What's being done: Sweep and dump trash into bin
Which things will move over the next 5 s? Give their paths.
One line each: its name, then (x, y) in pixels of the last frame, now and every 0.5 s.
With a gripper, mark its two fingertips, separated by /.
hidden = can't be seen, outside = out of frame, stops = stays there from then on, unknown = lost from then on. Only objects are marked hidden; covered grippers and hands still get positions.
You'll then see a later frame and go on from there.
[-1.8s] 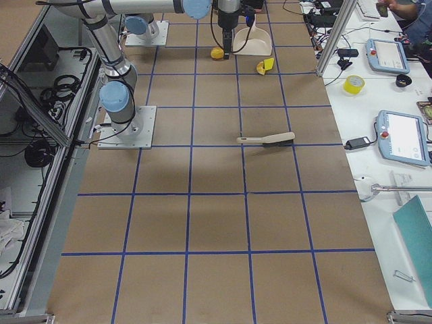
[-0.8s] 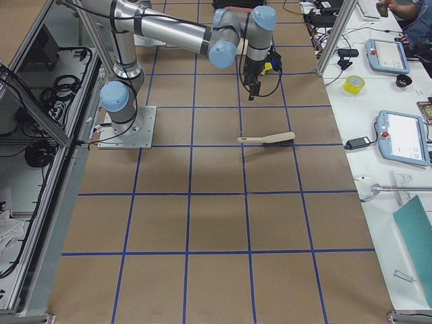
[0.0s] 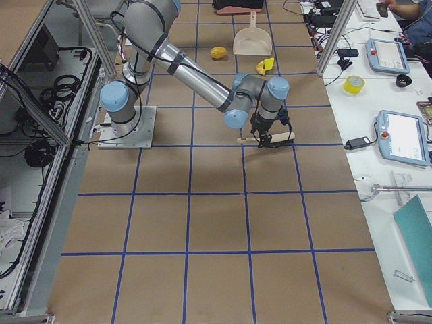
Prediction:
beige hand brush with black bristles: (269, 140) (269, 140) (269, 139) (269, 135) (270, 120) (268, 104) (263, 87) (258, 71) (253, 63) (247, 59) (242, 54)
yellow sponge piece: (269, 63) (269, 63) (269, 63) (269, 63) hidden hidden hidden (267, 59) (265, 53) (263, 45) (260, 37)
small tan bread piece: (261, 68) (261, 68) (261, 68) (261, 68) hidden hidden hidden (260, 62) (258, 56) (255, 48) (253, 39)
robot's left gripper: outside outside outside/(243, 3) (261, 5)/(248, 8) (263, 17)/(249, 19) (261, 23)/(248, 24) (257, 26)/(250, 26) (256, 27)/(251, 28) (256, 28)/(251, 28) (256, 27)/(251, 27) (256, 22)/(251, 23)
robot's right gripper: (252, 134)/(259, 148) (247, 137)/(253, 150) (248, 138)/(252, 148) (249, 140)/(251, 145) (251, 131)/(253, 135) (248, 95)/(249, 98) (246, 77)/(247, 80) (241, 69)/(242, 71) (237, 50)/(238, 53) (235, 41)/(236, 43) (232, 46)/(232, 48)

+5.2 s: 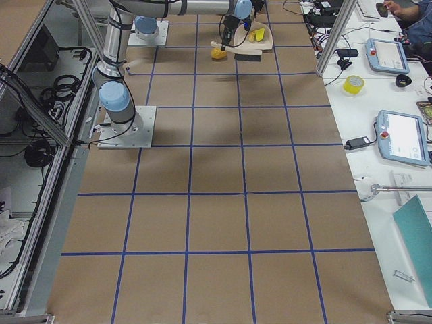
beige hand brush with black bristles: (240, 52) (214, 54) (199, 54) (210, 50) (216, 45) (220, 42) (230, 46) (243, 54) (254, 66) (260, 101) (260, 122)
beige dustpan: (254, 36) (240, 36) (230, 36) (230, 36) (232, 35) (235, 34) (240, 26) (247, 16) (252, 8) hidden hidden
round orange lump: (218, 53) (218, 53) (219, 50) (221, 44) (224, 39) (227, 35) hidden hidden hidden hidden hidden
yellow sponge piece: (259, 34) (246, 35) (237, 35) (237, 36) (238, 35) (239, 33) hidden hidden hidden hidden hidden
small tan bread piece: (252, 36) (239, 37) (230, 37) (230, 37) (231, 35) (233, 33) hidden hidden hidden hidden hidden
robot's left gripper: (255, 20)/(250, 21) (242, 20)/(237, 20) (234, 21)/(229, 20) (234, 21)/(229, 21) (235, 21)/(230, 20) (238, 19)/(233, 19) (239, 18)/(234, 19) (242, 11)/(237, 12) outside outside outside
robot's right gripper: (222, 49)/(222, 51) (189, 49)/(188, 51) (182, 48)/(180, 50) (195, 46)/(193, 49) (203, 36)/(202, 39) (205, 35)/(204, 38) (209, 41)/(209, 43) (220, 44)/(220, 46) (234, 62)/(234, 66) (240, 99)/(240, 103) (238, 127)/(239, 132)

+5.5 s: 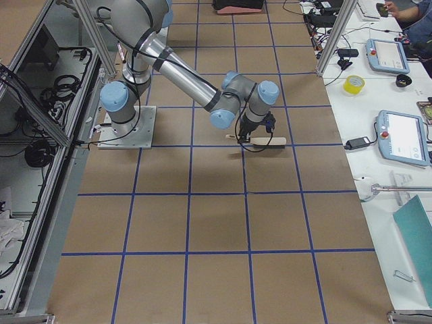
beige dustpan: hidden hidden hidden hidden hidden hidden hidden hidden (257, 20) (258, 28) (258, 36)
robot's left gripper: outside outside outside outside outside outside outside outside (259, 5)/(254, 6) (261, 17)/(256, 18) (260, 22)/(255, 22)
robot's right gripper: (239, 139)/(239, 143) (238, 137)/(238, 141) (237, 137)/(238, 141) (237, 137)/(237, 142) (241, 133)/(242, 144) (247, 117)/(249, 131) (238, 82)/(241, 95) (230, 48)/(232, 61) (227, 34)/(230, 48) (226, 31)/(228, 46) (226, 31)/(228, 46)

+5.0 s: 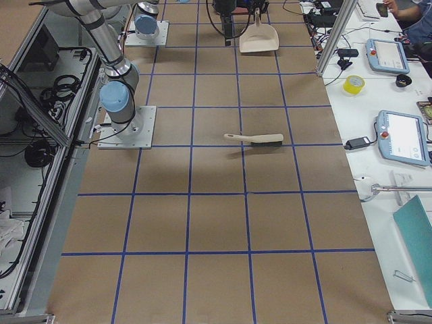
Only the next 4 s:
robot's left gripper: (260, 22)/(255, 23) (259, 25)/(253, 25) (262, 20)/(251, 21) (263, 14)/(251, 17) outside/(247, 3) outside outside outside outside

